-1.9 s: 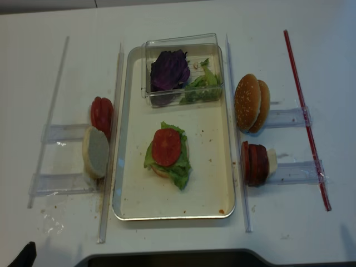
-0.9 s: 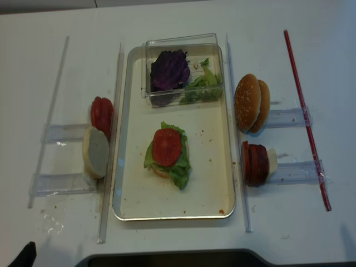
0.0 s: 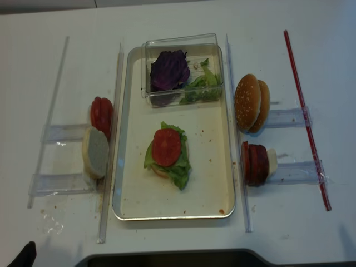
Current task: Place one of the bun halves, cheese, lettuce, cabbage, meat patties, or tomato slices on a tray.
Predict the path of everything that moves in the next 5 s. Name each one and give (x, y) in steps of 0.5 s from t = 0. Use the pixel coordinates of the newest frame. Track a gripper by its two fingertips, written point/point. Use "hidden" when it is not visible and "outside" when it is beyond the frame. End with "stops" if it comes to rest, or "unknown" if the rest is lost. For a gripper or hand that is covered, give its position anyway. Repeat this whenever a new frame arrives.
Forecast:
right gripper: outside outside outside outside outside (309, 147)/(327, 152) (272, 145)/(294, 145) (245, 143)/(269, 139) (234, 152)/(257, 149) (236, 158)/(256, 155) (242, 159)/(252, 158)

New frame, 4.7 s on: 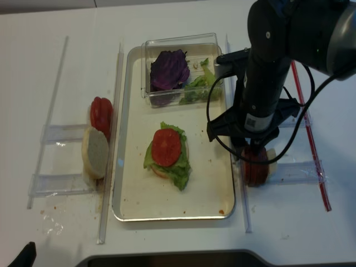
round pink meat slice: (246, 162) (247, 163) (247, 162) (246, 159) (245, 154) (242, 148) (233, 146) (222, 140) (213, 131) (204, 127) (194, 135)
right gripper: (236, 160)/(255, 157) (245, 158)/(250, 158) (244, 156)/(249, 155) (244, 152)/(249, 152) (244, 147)/(249, 147) (244, 141)/(248, 142) (233, 140)/(238, 141) (223, 134)/(227, 135) (214, 125)/(218, 127) (205, 122)/(210, 123) (195, 129)/(200, 131)

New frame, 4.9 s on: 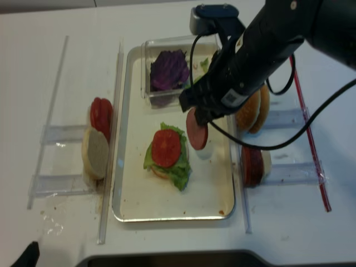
round pink meat slice: (197, 129) (184, 154) (180, 132) (160, 135) (160, 142) (163, 143) (166, 143) (167, 145) (169, 147) stops
right gripper: (198, 123)/(202, 125) (187, 149)/(191, 151) (183, 123)/(187, 127) (166, 124)/(169, 129) (165, 131)/(169, 136) (169, 132)/(172, 137) (171, 132)/(177, 139) (169, 131)/(180, 144) (166, 130)/(184, 150) (165, 131)/(184, 153) (165, 129)/(185, 149)

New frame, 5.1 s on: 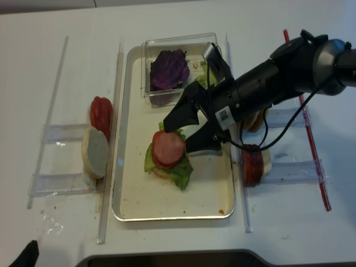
right gripper: (165, 128)/(186, 148) (168, 134)/(189, 151) (173, 126)/(198, 138) (179, 112)/(208, 119) (189, 105)/(219, 110) (204, 99)/(237, 98) (229, 93)/(264, 83) (247, 90)/(284, 74) (258, 88)/(295, 69) (265, 86)/(303, 65) (283, 76)/(321, 60)

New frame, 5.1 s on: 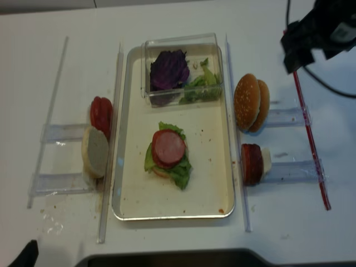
right gripper: (289, 72)/(327, 58) (326, 48)/(355, 36) outside outside outside outside outside outside outside outside outside

